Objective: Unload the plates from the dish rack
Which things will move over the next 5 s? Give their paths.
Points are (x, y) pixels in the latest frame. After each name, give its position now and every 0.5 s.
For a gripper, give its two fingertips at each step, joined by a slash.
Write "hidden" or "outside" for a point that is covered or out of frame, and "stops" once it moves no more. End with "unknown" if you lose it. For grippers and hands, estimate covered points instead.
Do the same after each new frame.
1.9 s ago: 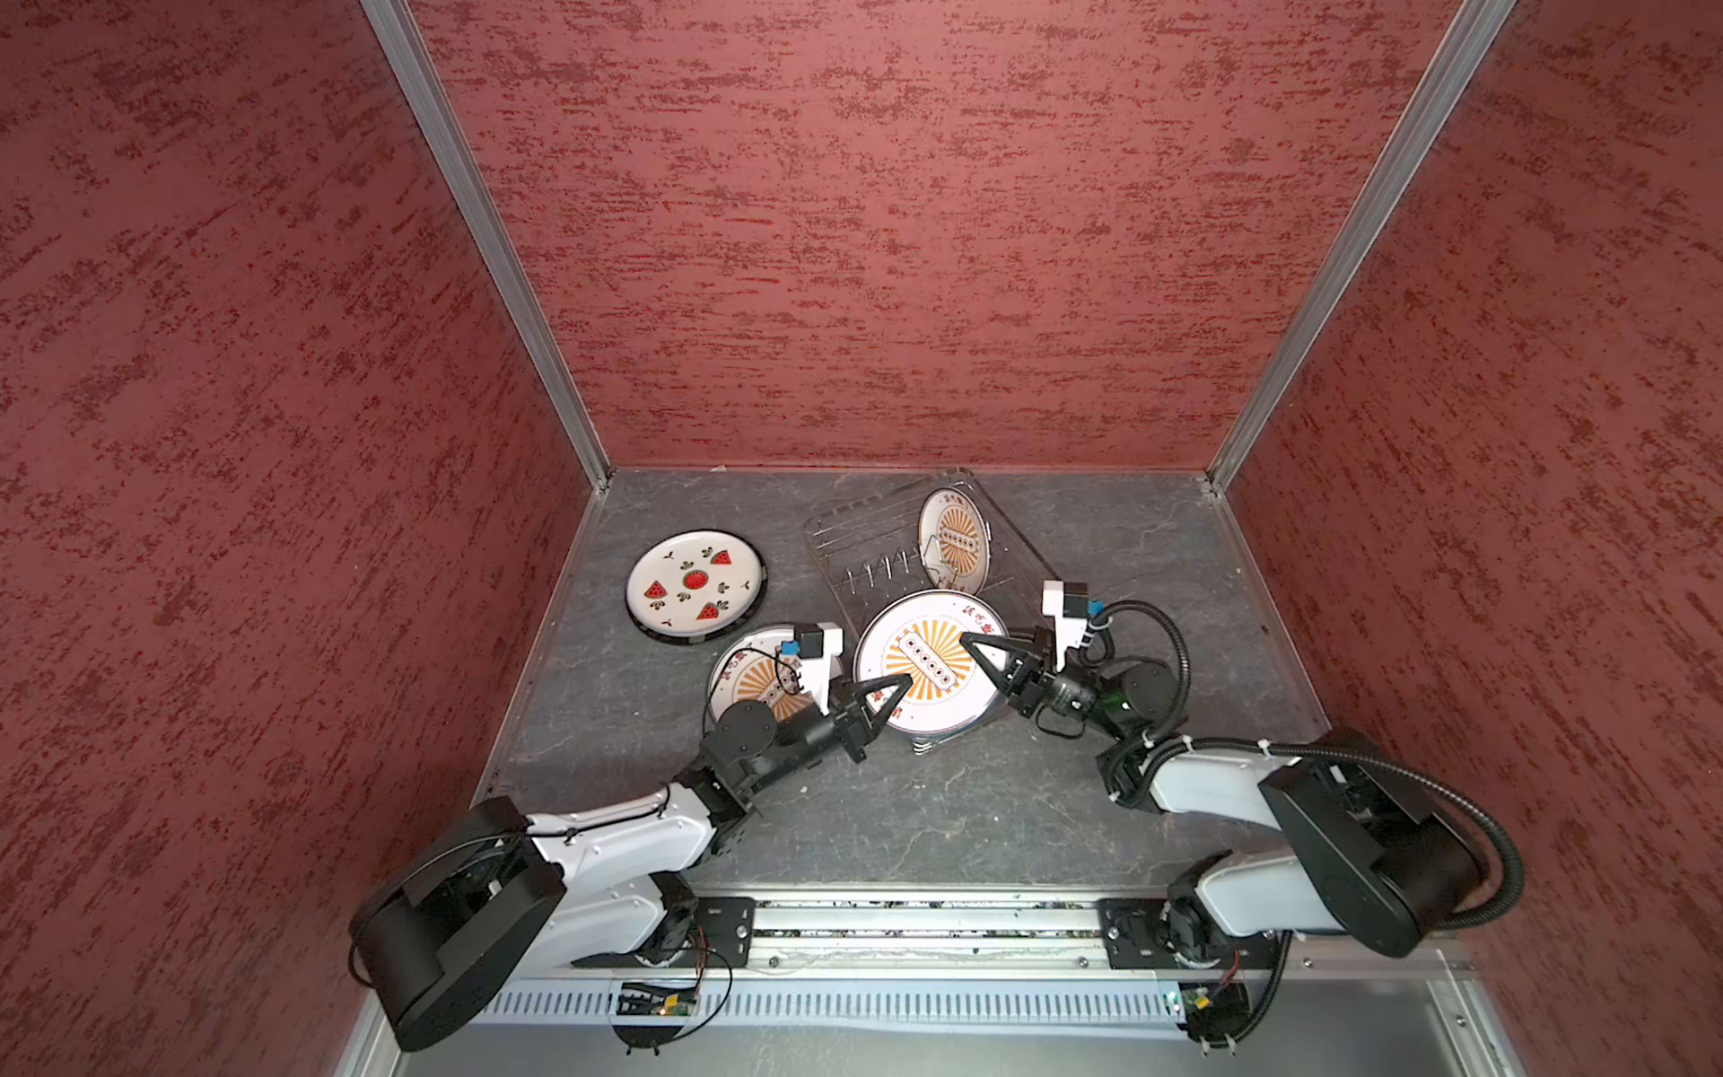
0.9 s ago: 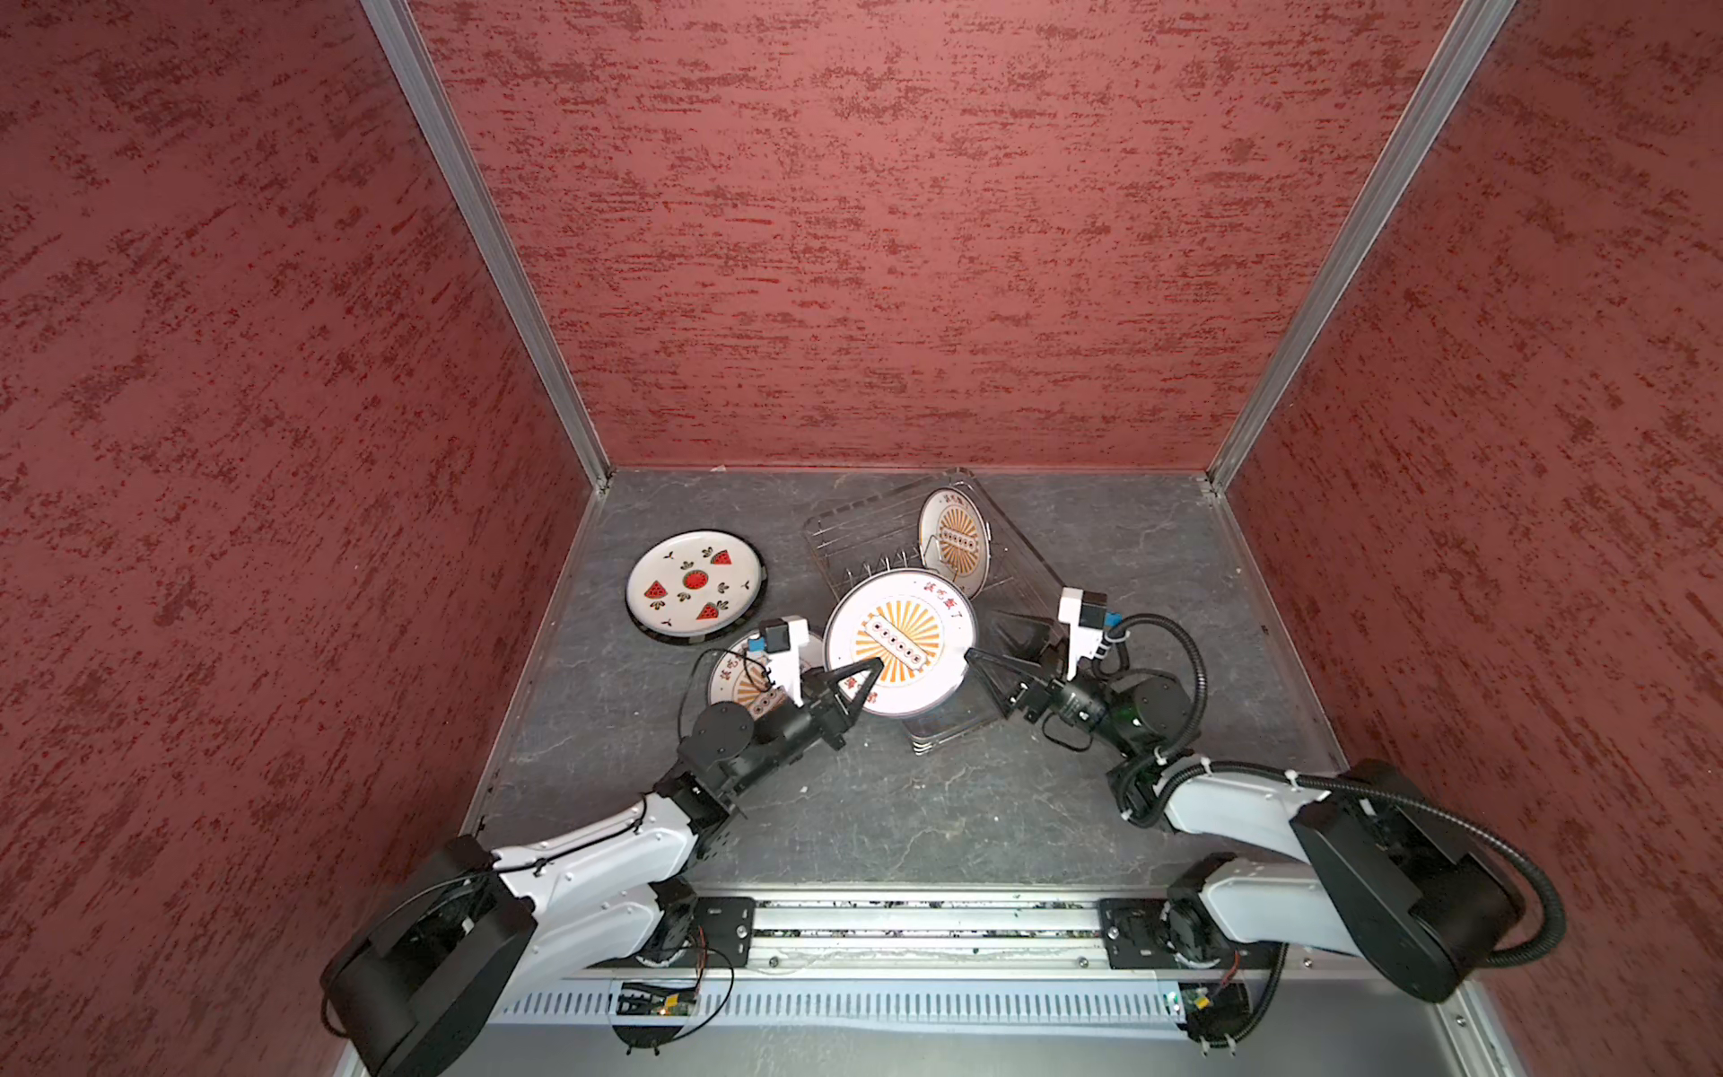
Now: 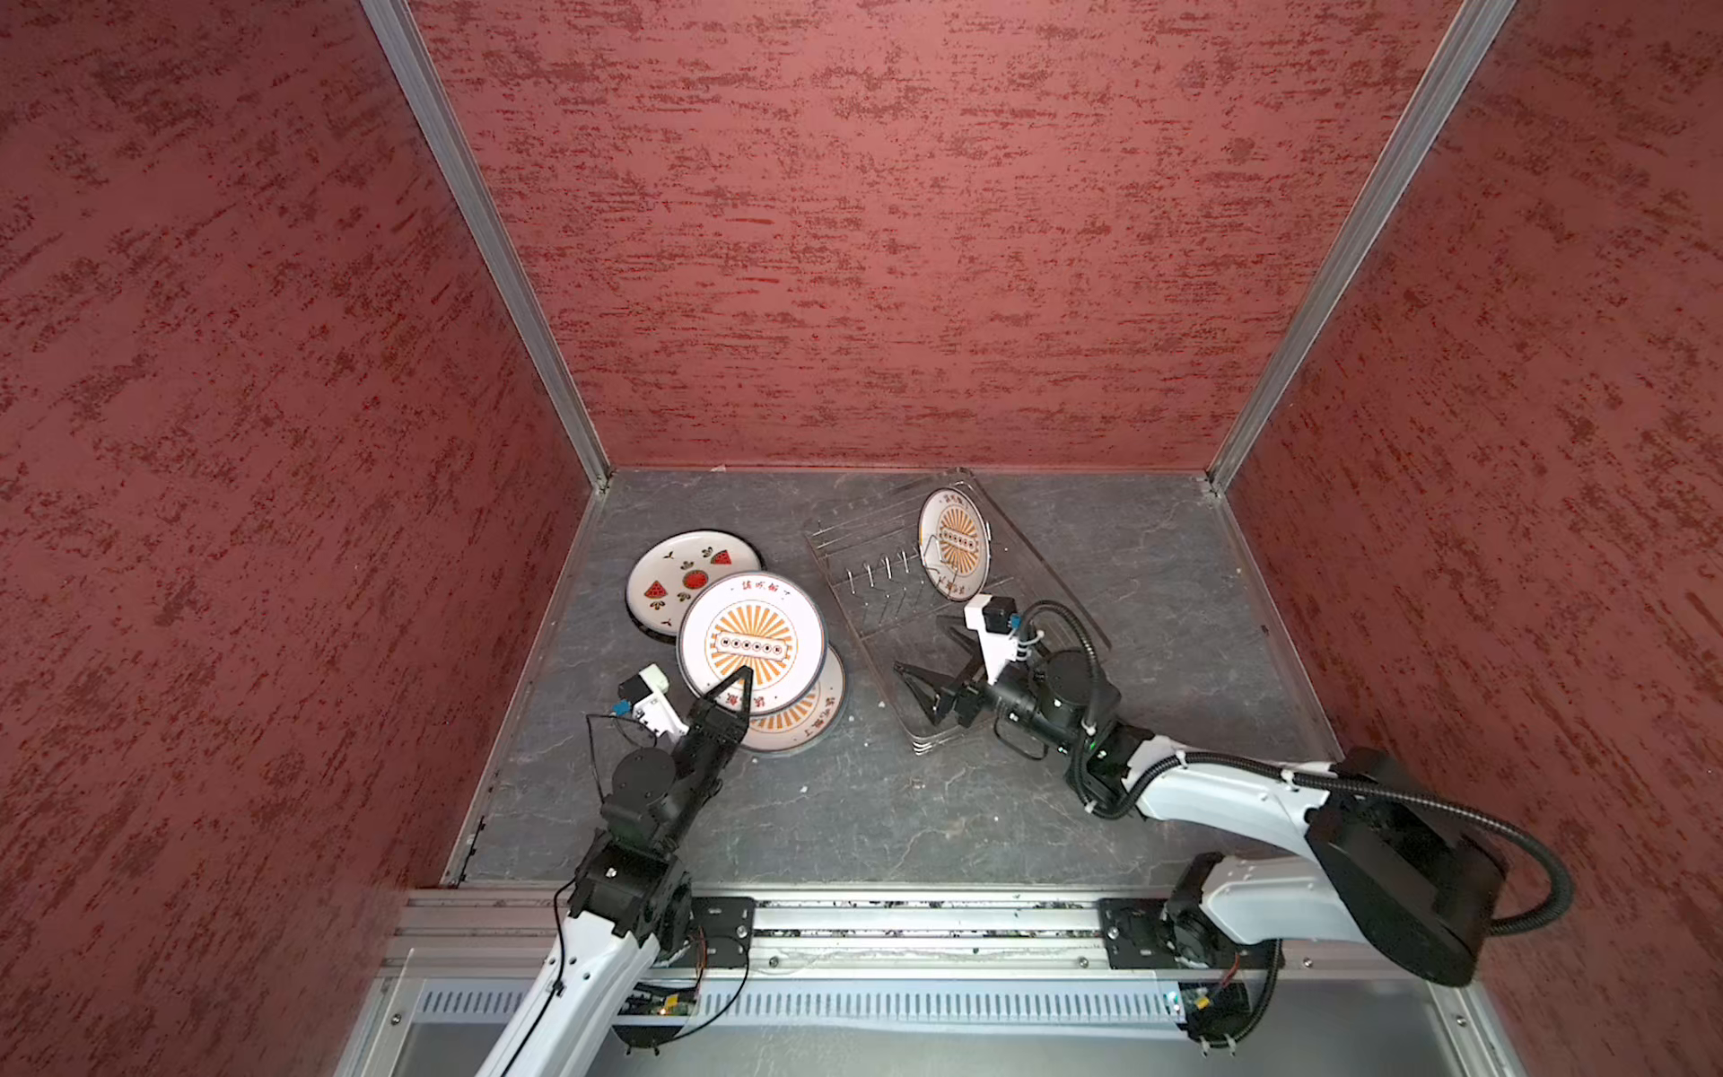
white plate with orange sunburst: (751, 641) (759, 686) (767, 692) (765, 694) (768, 693) stops
robot's left gripper: (749, 674)/(750, 671) (754, 715)/(755, 710) (761, 718)/(763, 710) (753, 728)/(759, 705) (738, 726)/(748, 697) (734, 726)/(746, 702) (734, 730)/(747, 708) (723, 726)/(737, 703) (733, 709)/(765, 672) (818, 674)/(859, 677) (834, 668)/(871, 682)
robot's right gripper: (896, 666)/(935, 622) (874, 670)/(917, 625) (876, 669)/(920, 624) (876, 669)/(921, 625) (876, 669)/(922, 624) (877, 668)/(923, 625) (879, 666)/(926, 623) (880, 664)/(927, 621) (895, 653)/(945, 618) (944, 602)/(994, 590) (968, 565)/(1020, 564)

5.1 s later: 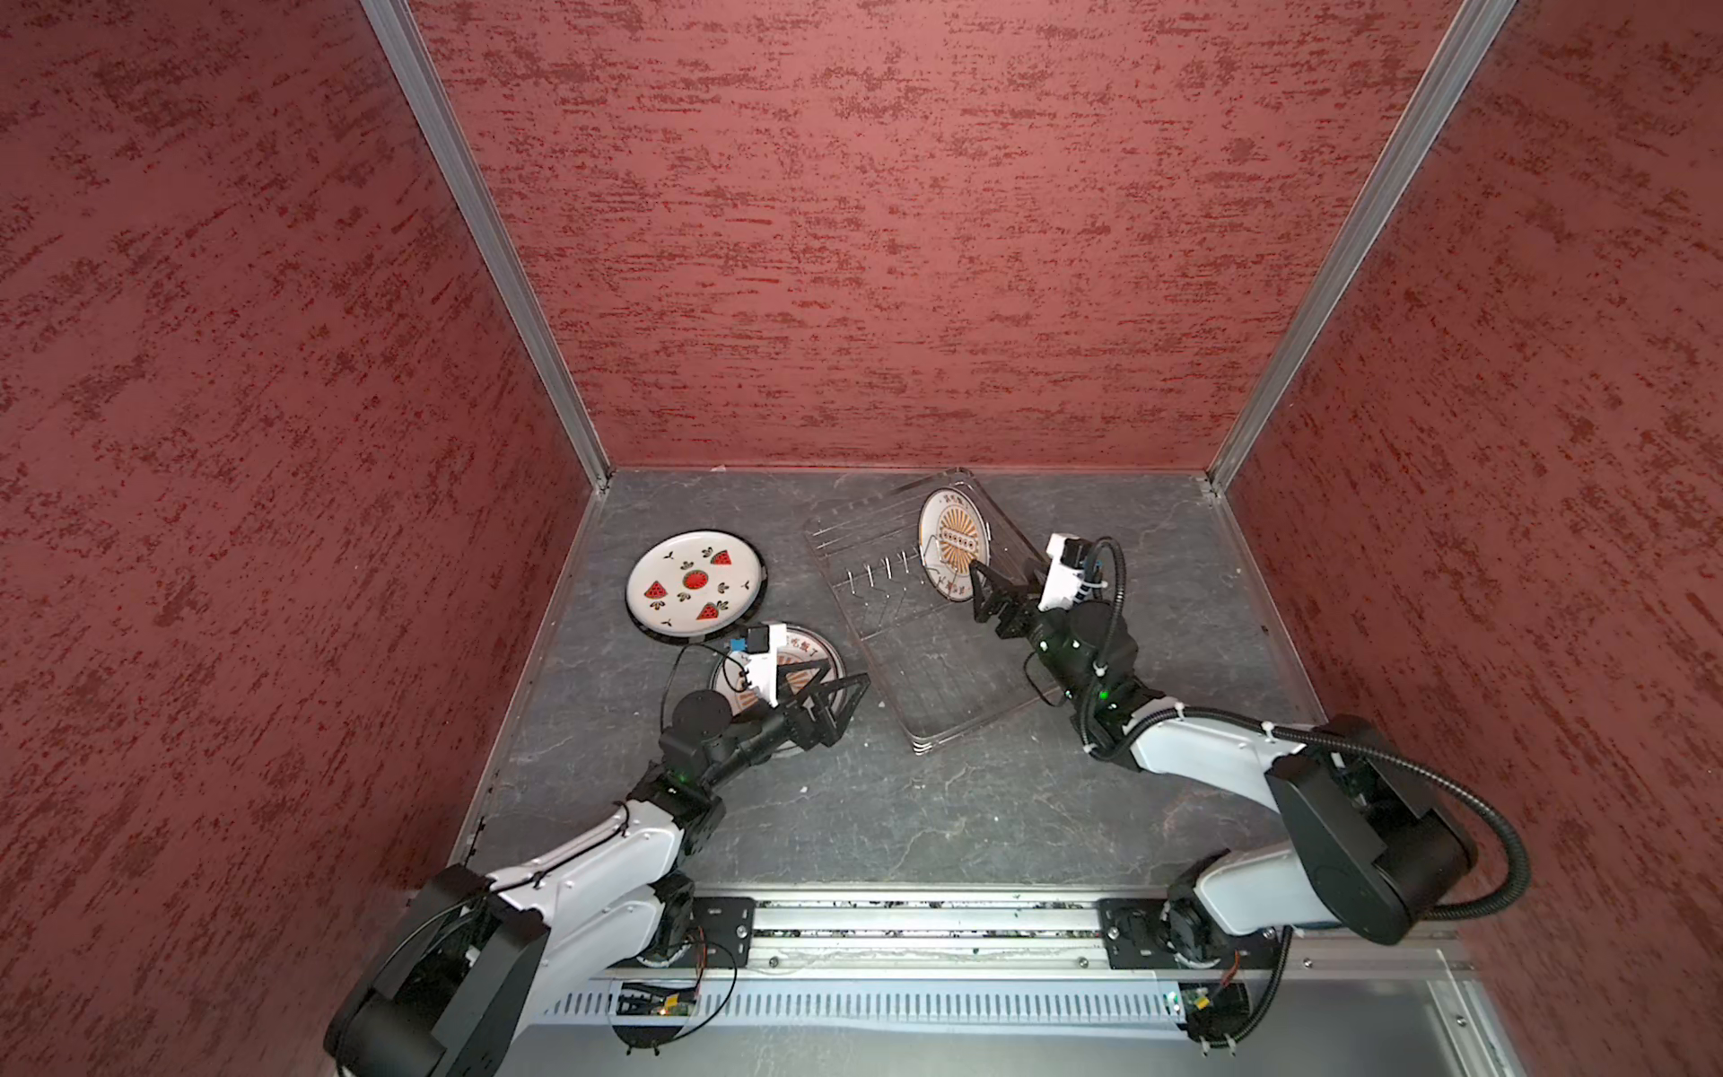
white plate with orange sunburst: (953, 541) (953, 541) (953, 541) (953, 541) (953, 541) (958, 541) (969, 541) (988, 544) (981, 578) (961, 597) (930, 623)
robot's right gripper: (975, 562)/(1026, 562) (971, 533)/(1020, 536) (972, 532)/(993, 533) (971, 537)/(985, 537) (974, 537)/(980, 537) (975, 537)/(980, 537) (990, 538)/(996, 538) (1008, 546)/(1014, 545) (1019, 556)/(1025, 555) (1000, 565)/(1005, 564) (977, 586)/(979, 585)

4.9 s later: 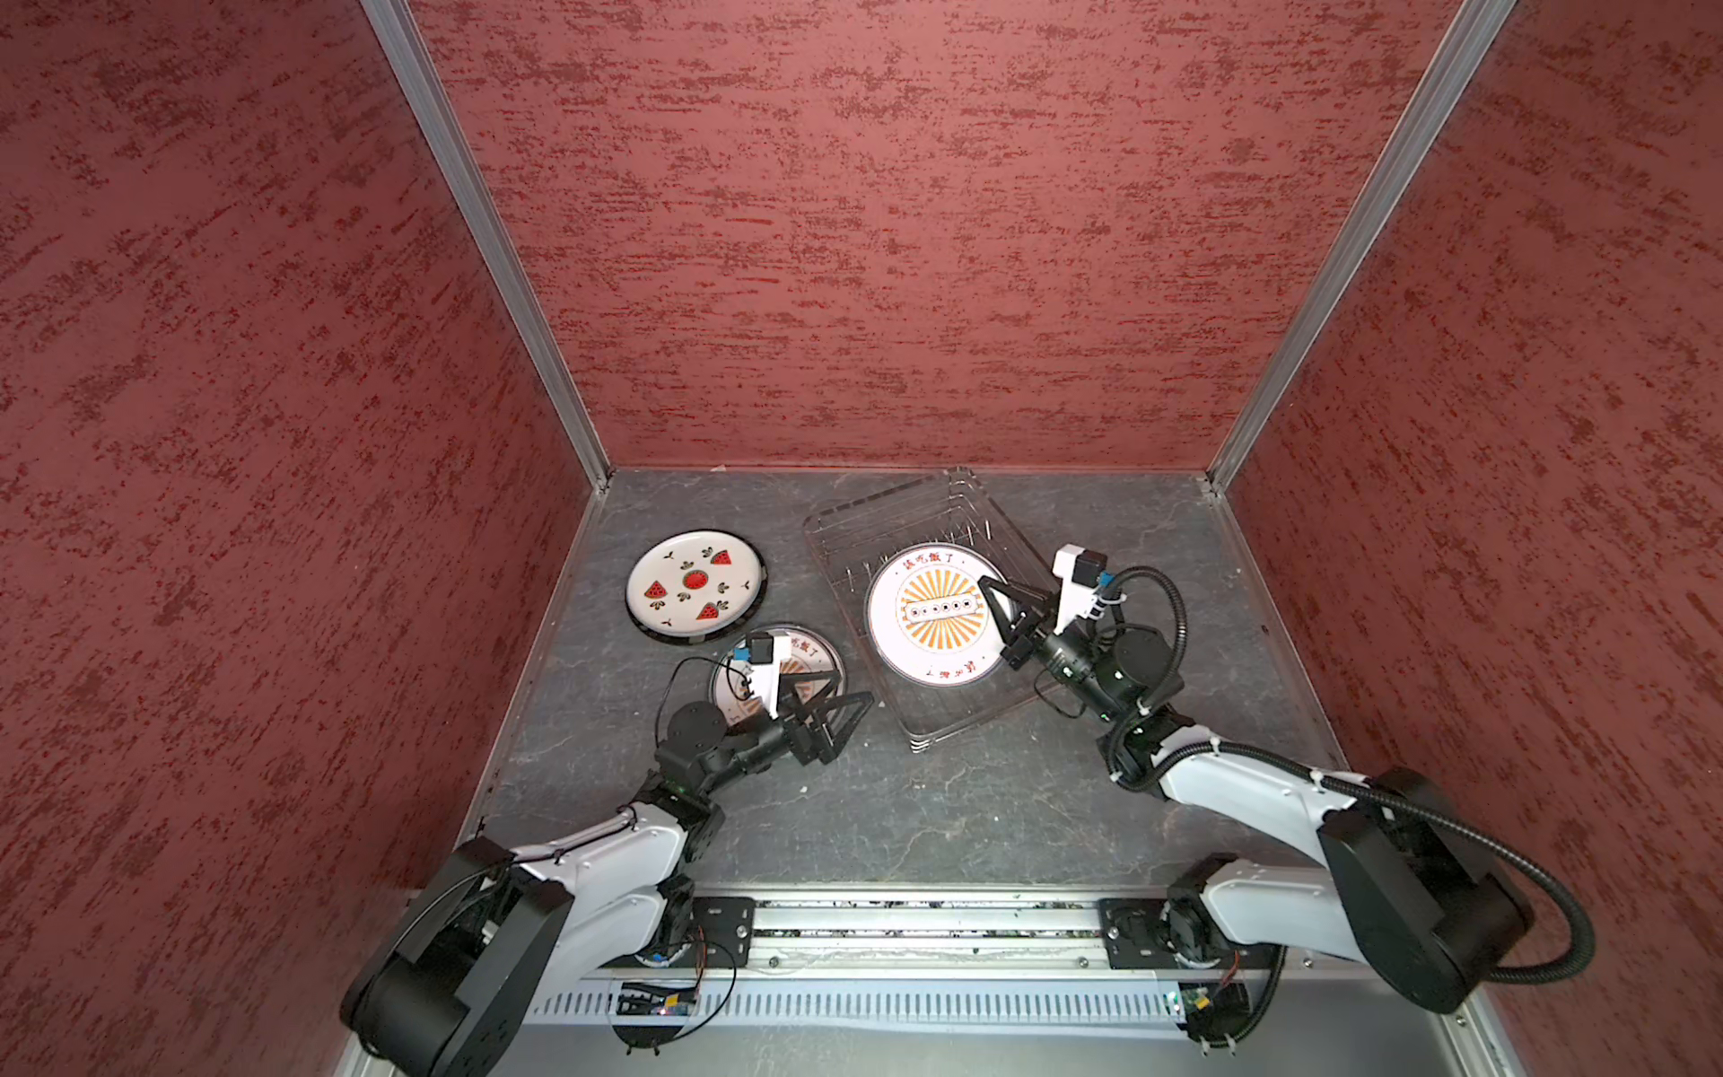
white plate with orange sunburst: (937, 614) (905, 657) (886, 660) (878, 665) (875, 670) (866, 667) (844, 659) (800, 654) (789, 666) (778, 678) (767, 689)
robot's left gripper: (841, 674)/(870, 697) (847, 674)/(868, 693) (851, 680)/(855, 684) (844, 684)/(846, 685) (841, 689)/(843, 690) (833, 689)/(835, 690) (812, 681)/(813, 682) (776, 688)/(778, 687) (752, 697)/(753, 695) (750, 723)/(751, 720) (746, 725)/(752, 713)
robot's right gripper: (981, 580)/(983, 578) (942, 612)/(943, 610) (922, 612)/(924, 610) (912, 619)/(915, 615) (905, 633)/(918, 606) (918, 638)/(943, 599) (968, 645)/(1005, 604) (937, 679)/(969, 630) (892, 697)/(923, 642) (857, 700)/(893, 644) (858, 694)/(898, 640)

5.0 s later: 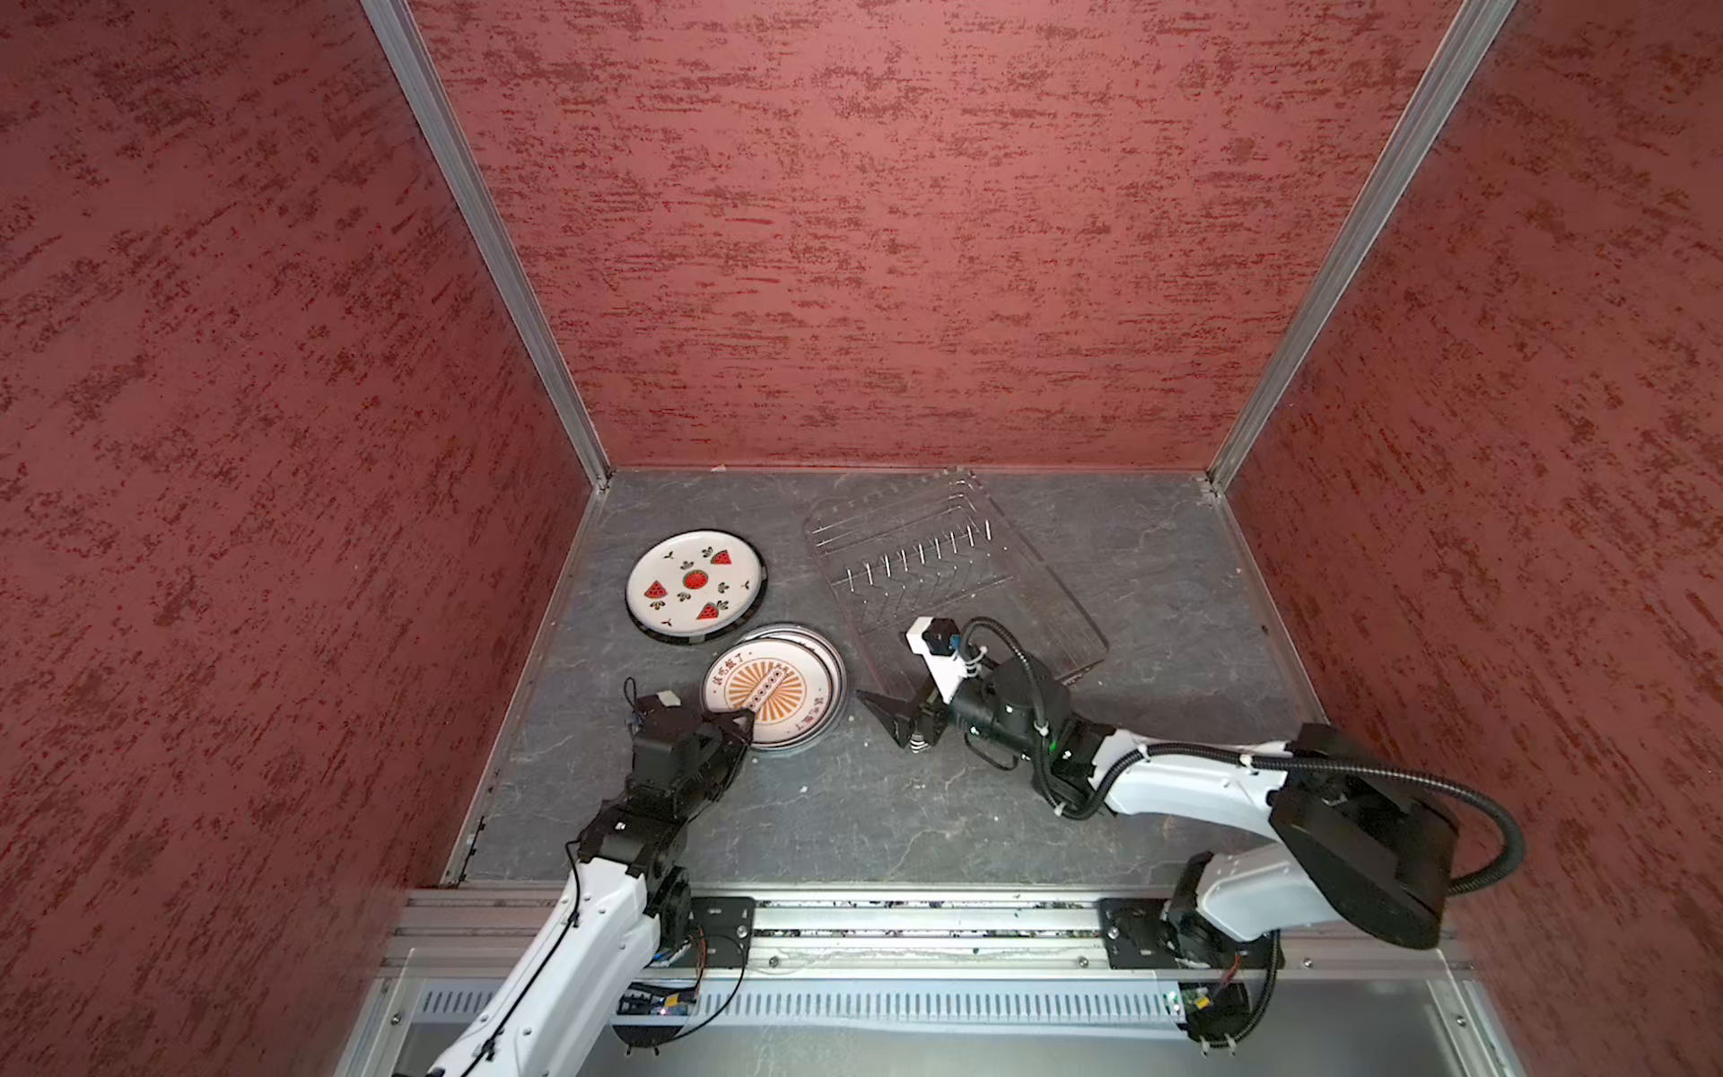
robot's left gripper: (746, 725)/(752, 713) (733, 732)/(745, 708) (736, 733)/(750, 712) (726, 735)/(745, 707) (725, 732)/(743, 706) (717, 716)/(749, 677) (679, 636)/(726, 599) (583, 634)/(644, 587) (603, 669)/(661, 629) (641, 624)/(704, 605) (662, 599)/(726, 590)
robot's right gripper: (858, 694)/(898, 640) (855, 692)/(896, 640) (855, 690)/(897, 638) (857, 687)/(901, 637) (857, 687)/(902, 636) (876, 678)/(924, 629) (1014, 551)/(1075, 544) (1144, 567)/(1207, 591) (1150, 617)/(1217, 637) (1139, 597)/(1204, 613) (1141, 599)/(1206, 617)

